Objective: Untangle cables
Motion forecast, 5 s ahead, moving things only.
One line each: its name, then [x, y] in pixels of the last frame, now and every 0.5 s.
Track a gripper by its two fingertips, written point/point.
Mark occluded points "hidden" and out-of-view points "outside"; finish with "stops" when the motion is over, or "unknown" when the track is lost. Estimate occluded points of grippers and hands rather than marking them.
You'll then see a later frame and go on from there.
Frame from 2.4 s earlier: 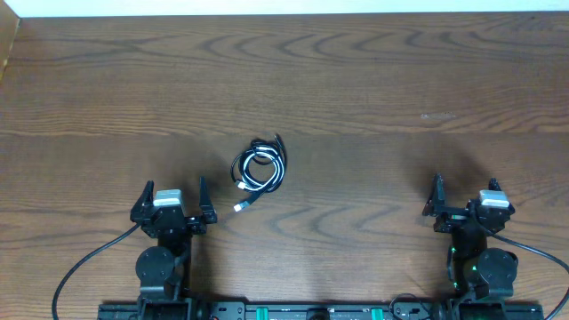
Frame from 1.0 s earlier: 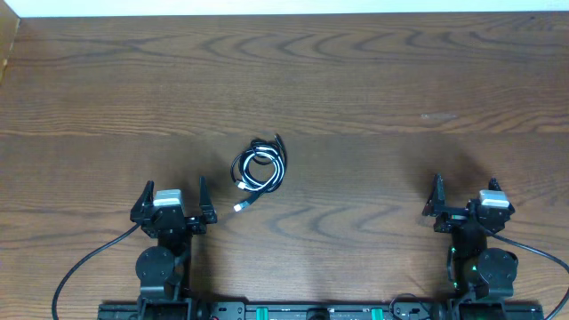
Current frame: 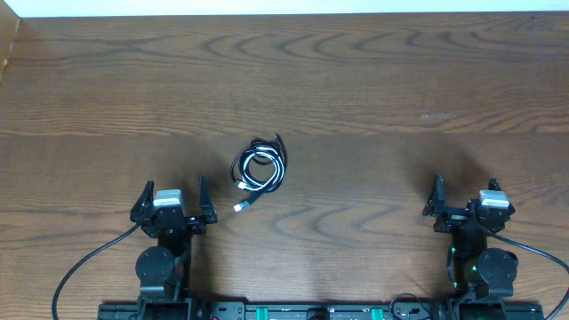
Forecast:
robot's left gripper: [155, 183]/[203, 179] [155, 183]/[203, 179] [155, 183]/[203, 179] [155, 183]/[202, 179] [148, 175]/[198, 171] [138, 169]/[194, 171] [173, 147]/[221, 152] [195, 142]/[238, 138] [227, 121]/[229, 121] [238, 150]/[239, 149] [248, 156]/[250, 155]

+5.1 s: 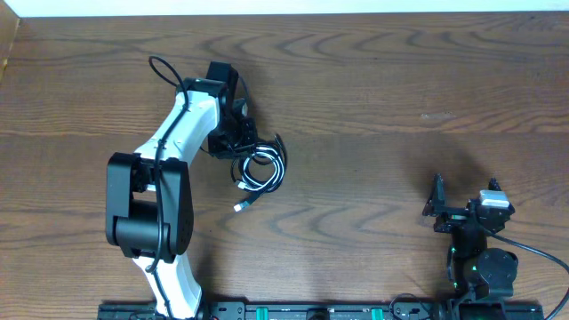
black cable: [260, 166] [260, 166] [260, 166] [258, 166] [257, 166] [247, 158] [243, 152] [266, 151] [292, 151] [298, 153] [298, 152]
white cable: [260, 171] [260, 171] [260, 171] [260, 170] [259, 168] [250, 160] [246, 154] [267, 154] [291, 154] [297, 156] [297, 156]
robot's left gripper: [247, 155]/[250, 155] [241, 154]/[244, 153] [251, 153]/[261, 151] [252, 152]/[263, 150] [257, 149]/[259, 148] [245, 131]/[246, 131] [243, 131]/[244, 131] [274, 133]/[275, 133] [295, 136]/[296, 136] [298, 136]/[299, 137] [300, 136]/[301, 136]
robot's right gripper: [437, 175]/[488, 179] [437, 175]/[488, 179] [437, 175]/[488, 179] [437, 175]/[488, 179] [437, 175]/[488, 179] [437, 175]/[488, 179] [437, 175]/[488, 179] [419, 178]/[469, 171] [409, 163]/[461, 140] [392, 131]/[431, 116] [358, 133]/[367, 130]

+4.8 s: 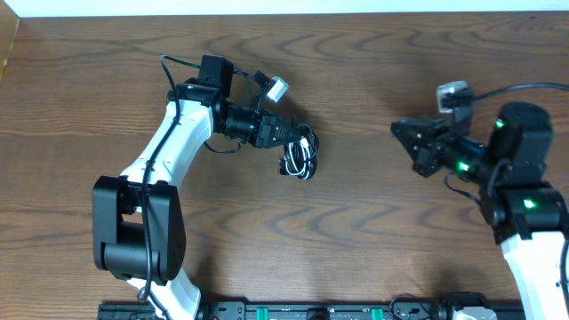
black cable: [300, 152] [296, 152] [292, 154] [298, 148] [288, 150] [279, 151] [282, 154] [289, 158] [295, 162] stops
white cable: [299, 156] [294, 156] [289, 158] [293, 156] [285, 156] [276, 156] [279, 160] [285, 163] [290, 167] stops
robot's left gripper: [300, 136]/[300, 136] [300, 136]/[300, 136] [298, 135]/[298, 136] [290, 133]/[291, 133] [281, 131]/[283, 131] [280, 131]/[281, 131] [275, 132]/[276, 132] [294, 144]/[295, 144] [289, 150]/[289, 151] [292, 143]/[292, 144] [292, 143]/[292, 143]
robot's right gripper: [391, 126]/[391, 126] [313, 137]/[319, 138] [311, 135]/[311, 135] [325, 126]/[325, 126] [297, 151]/[297, 151] [286, 156]/[286, 156] [318, 114]/[329, 110] [340, 123]/[353, 121] [342, 131]/[355, 131] [305, 153]/[310, 153] [301, 156]/[305, 154]

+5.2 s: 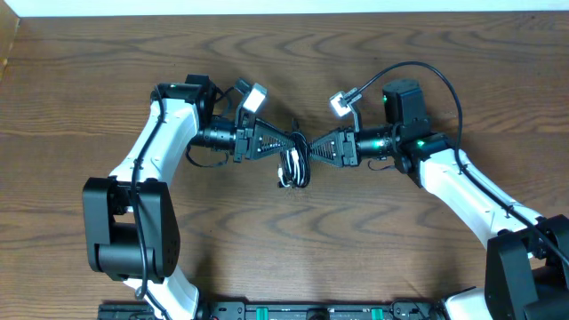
black cable: [296, 159] [294, 160] [291, 160] [289, 161] [288, 161] [288, 162] [293, 163] [308, 170] [296, 170] [286, 171] [286, 168]
white cable: [293, 164] [290, 165] [288, 165] [285, 165] [284, 166] [284, 166] [290, 167] [306, 172] [295, 174] [286, 174] [287, 171]
robot's left gripper: [293, 142]/[293, 143] [293, 141]/[293, 141] [292, 139]/[292, 139] [292, 141]/[292, 141] [292, 142]/[292, 142] [295, 142]/[295, 143] [296, 144]/[296, 144] [298, 149]/[299, 150] [289, 156]/[290, 156] [287, 150]/[287, 150] [274, 150]/[293, 149]
robot's right gripper: [304, 151]/[308, 149] [301, 162]/[304, 158] [284, 159]/[284, 159] [310, 147]/[310, 146] [310, 151]/[310, 149] [306, 150]/[306, 147] [306, 147]/[306, 147] [316, 142]/[316, 142] [331, 132]/[331, 132] [336, 138]/[336, 138] [350, 137]/[351, 137]

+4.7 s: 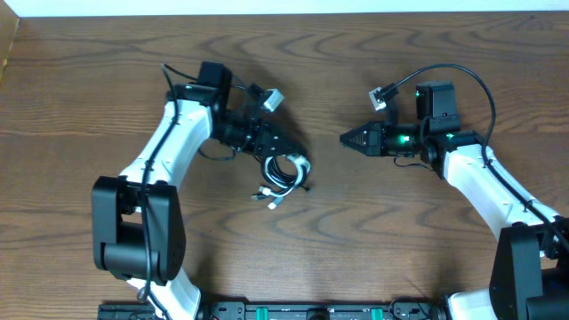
black cable: [283, 172] [288, 166] [292, 159] [288, 156] [285, 151] [285, 151] [285, 151] [286, 155] [279, 158] [256, 153] [247, 151]
white cable: [284, 175] [289, 169] [293, 163] [288, 161] [284, 156] [284, 156] [284, 156] [286, 159] [278, 161] [254, 158] [244, 156]
robot's left gripper: [286, 148]/[296, 150] [268, 152]/[289, 149] [271, 165]/[293, 162] [263, 160]/[273, 160] [263, 141]/[275, 144] [255, 145]/[271, 144] [260, 168]/[278, 162] [271, 173]/[283, 168] [257, 168]/[263, 167] [221, 157]/[227, 155] [224, 154]/[232, 151]
robot's right gripper: [341, 138]/[341, 138] [362, 136]/[364, 137] [379, 134]/[385, 135] [371, 134]/[382, 135] [353, 138]/[362, 138] stops

